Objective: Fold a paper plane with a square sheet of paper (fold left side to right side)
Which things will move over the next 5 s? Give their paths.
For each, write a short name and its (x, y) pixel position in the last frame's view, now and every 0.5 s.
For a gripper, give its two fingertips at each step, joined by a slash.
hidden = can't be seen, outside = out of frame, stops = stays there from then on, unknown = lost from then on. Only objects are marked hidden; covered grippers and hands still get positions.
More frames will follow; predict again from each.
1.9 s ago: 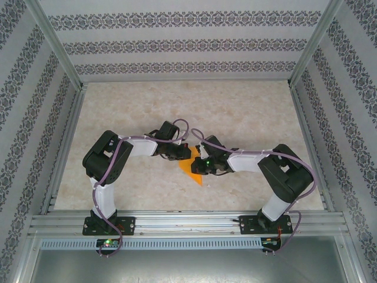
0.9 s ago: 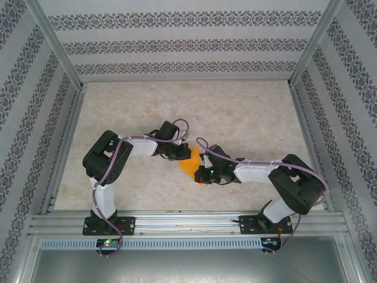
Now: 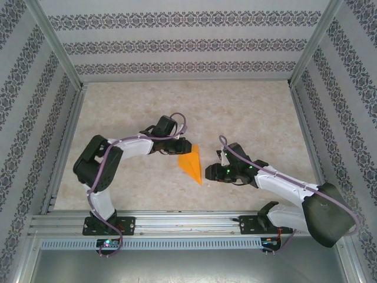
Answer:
orange paper sheet: (191, 162) (191, 162) (190, 160) (197, 133) (194, 117) (189, 120) (187, 123) (187, 123) (190, 120) stops
robot's left gripper: (189, 151)/(191, 150) (168, 145)/(177, 146) (154, 145)/(166, 145) (159, 129)/(166, 128) (181, 116)/(182, 118) (185, 118)/(186, 121) (185, 119)/(187, 121) (185, 120)/(186, 120) (185, 118)/(185, 118) stops
robot's right gripper: (206, 175)/(213, 177) (196, 161)/(204, 161) (194, 159)/(194, 159) (204, 131)/(204, 131) (205, 122)/(205, 122) (199, 125)/(199, 125) (195, 127)/(195, 127) (194, 127)/(194, 127) (194, 128)/(195, 126) (202, 132)/(208, 125) (191, 136)/(195, 131)

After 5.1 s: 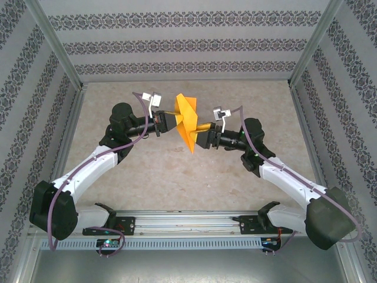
orange paper sheet: (187, 119) (187, 120) (189, 121) (192, 123) hidden hidden (210, 149) (207, 152) stops
robot's left gripper: (183, 117)/(183, 117) (183, 118)/(183, 118) (180, 117)/(182, 119) (161, 115)/(168, 120) (137, 120)/(151, 124) (119, 125)/(134, 126) (119, 127)/(135, 128) (121, 128)/(137, 129) (142, 135)/(156, 136) (171, 148)/(182, 146) (191, 147)/(199, 144)
robot's right gripper: (191, 134)/(194, 129) (190, 129)/(192, 127) (191, 129)/(191, 129) (194, 132)/(194, 132) (202, 133)/(202, 133) (212, 140)/(212, 140) (209, 153)/(209, 153) (199, 158)/(207, 154) (206, 148)/(221, 145) (229, 148)/(246, 154) (234, 147)/(248, 155)

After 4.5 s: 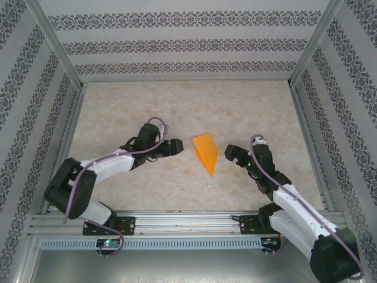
orange paper sheet: (207, 152) (205, 154) (203, 155) (200, 159) (196, 162) (192, 166) stops
robot's left gripper: (172, 149)/(183, 146) (192, 147)/(200, 144) (198, 145)/(198, 145) (189, 148)/(189, 148) (189, 152)/(189, 152) (186, 156)/(186, 156) (184, 158)/(185, 158) (173, 157)/(180, 160) (190, 175)/(199, 184) (191, 175)/(200, 185) (188, 175)/(195, 183)
robot's right gripper: (229, 148)/(246, 154) (234, 147)/(248, 155) (231, 150)/(244, 156) (215, 153)/(224, 155) (200, 158)/(206, 157) (198, 154)/(201, 154) (200, 152)/(200, 152) (201, 153)/(201, 154) (205, 152)/(205, 152) stops

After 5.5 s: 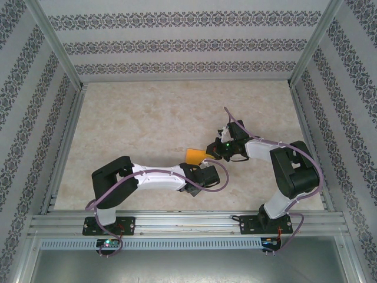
orange paper sheet: (194, 166) (197, 167) (197, 166) (199, 166) (200, 164) stops
robot's left gripper: (190, 179)/(192, 182) (191, 179)/(191, 179) (194, 178)/(194, 178) (199, 179)/(200, 179) (199, 175)/(199, 175) (199, 174)/(199, 174) (200, 174)/(201, 174) (201, 174)/(201, 173) (202, 173)/(202, 173) (201, 173)/(202, 173) (196, 171)/(200, 169)
robot's right gripper: (205, 154)/(205, 154) (210, 149)/(212, 151) (224, 147)/(229, 150) (220, 153)/(225, 155) (210, 155)/(216, 157) (205, 156)/(211, 158) (205, 157)/(210, 159) (203, 156)/(208, 158) stops

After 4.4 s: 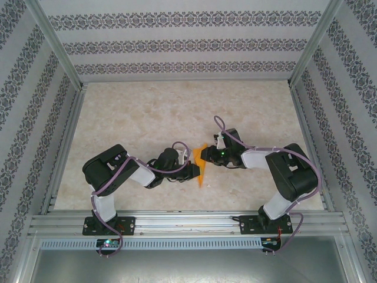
robot's left gripper: (202, 173)/(202, 173) (197, 172)/(201, 171) (195, 169)/(200, 166) stops

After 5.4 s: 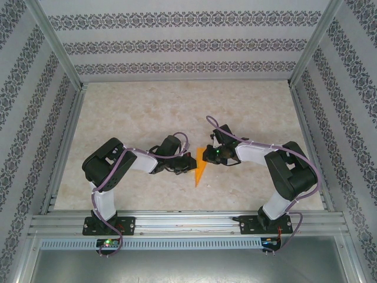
robot's left gripper: (198, 168)/(198, 168) (198, 168)/(198, 168) (192, 162)/(194, 161) (202, 165)/(202, 165) (202, 171)/(202, 171) (198, 176)/(199, 176) stops
robot's right gripper: (204, 159)/(206, 159) (206, 160)/(207, 160) (207, 160)/(207, 160) (207, 160)/(207, 160) (206, 160)/(206, 160) (206, 160)/(206, 161) (206, 160)/(206, 160) (207, 154)/(207, 154) (203, 163)/(203, 163) stops

